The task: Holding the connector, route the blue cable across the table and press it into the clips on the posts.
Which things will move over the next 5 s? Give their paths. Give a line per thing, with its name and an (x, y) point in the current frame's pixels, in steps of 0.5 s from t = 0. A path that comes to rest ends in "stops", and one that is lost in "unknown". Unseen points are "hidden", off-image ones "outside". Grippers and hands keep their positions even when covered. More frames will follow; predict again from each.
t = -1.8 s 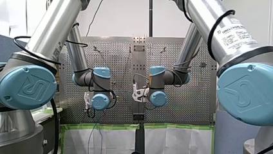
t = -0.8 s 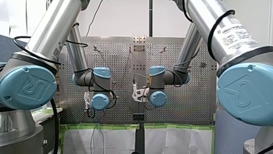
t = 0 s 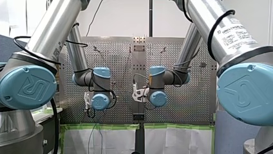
thin blue cable with connector: (100, 124) (100, 124) (100, 124) (100, 124) (100, 124) (100, 124) (99, 125) (99, 126) (98, 126) (97, 123) (95, 120)
robot's left gripper: (111, 93) (111, 93) (111, 93) (111, 93) (111, 93) (111, 93) (110, 97) (110, 99) (110, 99) (109, 98) (103, 93)
robot's right gripper: (146, 92) (146, 92) (146, 92) (146, 92) (146, 92) (146, 92) (147, 95) (148, 104) (148, 104) (148, 104) (141, 94)

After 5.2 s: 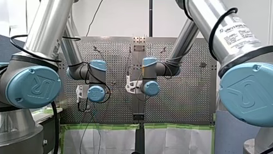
thin blue cable with connector: (95, 119) (94, 113) (92, 106) (91, 103) (89, 99) stops
robot's left gripper: (103, 89) (100, 76) (97, 62) (93, 53) (89, 50) (88, 46) (85, 49) (86, 48) (88, 51) (88, 53) (86, 55)
robot's right gripper: (137, 85) (133, 71) (129, 63) (125, 58) (121, 49) (118, 46) (115, 53) (116, 50) (119, 50) stops

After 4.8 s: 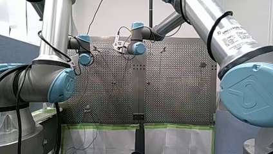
robot's left gripper: (87, 56) (84, 55) (89, 56) (93, 51) (99, 44) (101, 44) (102, 47) (102, 50) (100, 50) (101, 55) (101, 67)
robot's right gripper: (120, 50) (120, 51) (120, 51) (121, 51) (122, 52) (122, 51) (122, 51) (123, 51) (123, 51) (123, 54) (127, 65)

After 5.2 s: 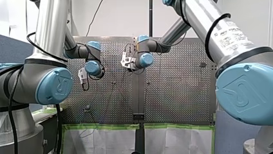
thin blue cable with connector: (91, 95) (91, 95) (92, 94) (92, 94) (92, 94) (92, 93) (92, 91) stops
robot's left gripper: (101, 73) (105, 82) (105, 81) (106, 82) (106, 85) (104, 86) (102, 85) (103, 84) (104, 86) (112, 78) (122, 78)
robot's right gripper: (129, 69) (128, 79) (129, 80) (129, 81) (132, 81) (135, 81) (136, 81) stops

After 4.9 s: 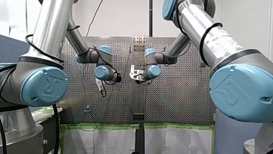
thin blue cable with connector: (92, 89) (93, 89) (93, 89) (93, 89) (93, 89) (94, 86) (96, 83) (97, 82) (98, 81) (99, 79) (101, 77)
robot's left gripper: (120, 77) (123, 81) (123, 79) (122, 80) (121, 79) (121, 71) (122, 58) (123, 53) (121, 50) (122, 53) (121, 54)
robot's right gripper: (137, 81) (138, 79) (138, 79) (138, 79) (138, 79) (139, 67) (141, 53) (141, 50) (141, 48) (143, 48) (147, 48)

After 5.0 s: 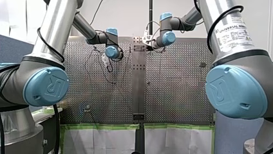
robot's left gripper: (121, 54) (121, 56) (122, 53) (127, 44) (136, 39) (140, 44) (139, 44) (141, 49) (141, 53) (140, 53) (139, 59)
robot's right gripper: (147, 48) (150, 48) (151, 50) (153, 50) (154, 49) (155, 47) (155, 47) (155, 47) (156, 47) (155, 47) (155, 56)

